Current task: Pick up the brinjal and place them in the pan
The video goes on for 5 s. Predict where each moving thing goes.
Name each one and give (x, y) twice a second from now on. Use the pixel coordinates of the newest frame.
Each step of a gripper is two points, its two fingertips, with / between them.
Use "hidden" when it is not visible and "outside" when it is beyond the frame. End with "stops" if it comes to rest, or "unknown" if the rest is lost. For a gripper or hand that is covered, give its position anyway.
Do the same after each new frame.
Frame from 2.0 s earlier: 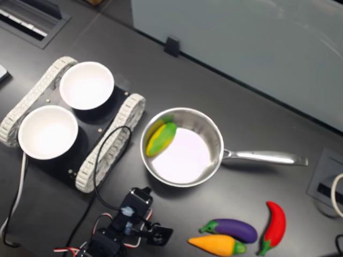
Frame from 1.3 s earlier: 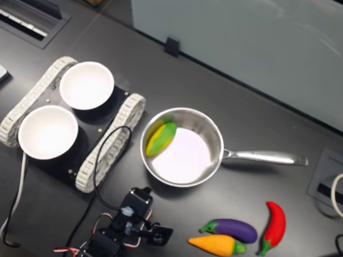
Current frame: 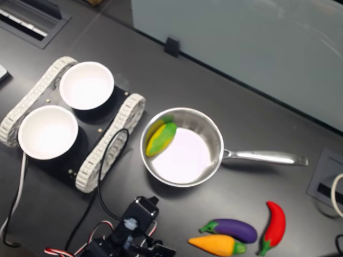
robot's right gripper: (157, 197)/(157, 198) (161, 198)/(160, 198) (170, 198)/(169, 198) (185, 204)/(185, 205) (201, 209)/(198, 210) (230, 209)/(207, 216) (240, 213)/(212, 220) (255, 216)/(222, 224) (261, 216)/(228, 226) (258, 217)/(225, 227) (265, 221)/(227, 233)

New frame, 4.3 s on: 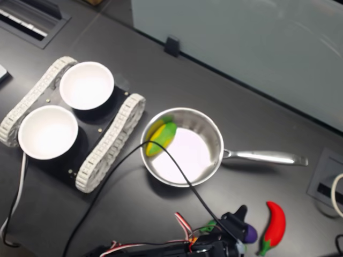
robot's right gripper: (258, 215)/(225, 226) (266, 220)/(228, 232) (263, 222)/(225, 234) (260, 222)/(223, 234) (258, 222)/(222, 234) (261, 224)/(225, 235) (257, 223)/(222, 234) (255, 223)/(220, 235) (251, 227)/(218, 237) (245, 230)/(218, 239) (238, 232)/(219, 239)

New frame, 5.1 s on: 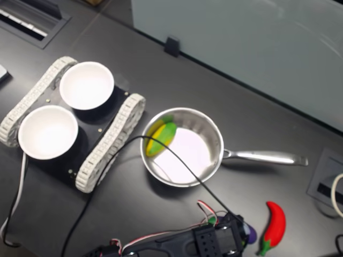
purple toy brinjal: (230, 228) (229, 230) (228, 235) (227, 237) (235, 234) (244, 230) (250, 219) (254, 202) (245, 180) (230, 160) (207, 144)
orange toy carrot: (219, 241) (218, 243) (216, 246) stops
robot's right gripper: (236, 233)/(219, 239) (226, 237)/(219, 239) (227, 238)/(222, 240) (230, 238)/(225, 240) (242, 234)/(236, 236) (252, 227)/(246, 228) (256, 215)/(250, 216) (261, 198)/(255, 200) (251, 175)/(246, 178) (235, 154)/(230, 157) (209, 138)/(205, 141)

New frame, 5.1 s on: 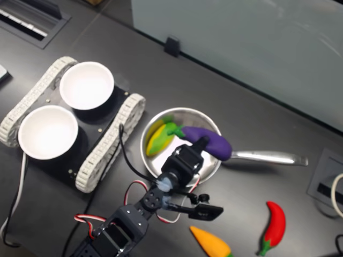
purple toy brinjal: (203, 141) (193, 138) (188, 138) (186, 140) (184, 141) (183, 142) (185, 142) stops
robot's right gripper: (206, 137)/(202, 140) (193, 132)/(190, 136) (191, 135)/(188, 139) (190, 138)/(186, 141) (188, 140)/(185, 144) (193, 127)/(180, 144) (197, 118)/(176, 145) (195, 117)/(175, 143) (183, 134)/(177, 142) (177, 145)/(177, 145) (172, 151)/(172, 151)

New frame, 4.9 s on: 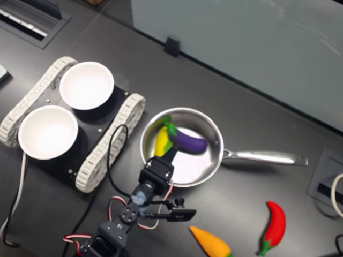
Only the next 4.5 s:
robot's right gripper: (174, 149)/(174, 149) (164, 161)/(164, 162) (153, 169)/(153, 169) (149, 175)/(148, 175) (148, 180)/(147, 181) (147, 185)/(146, 186) stops

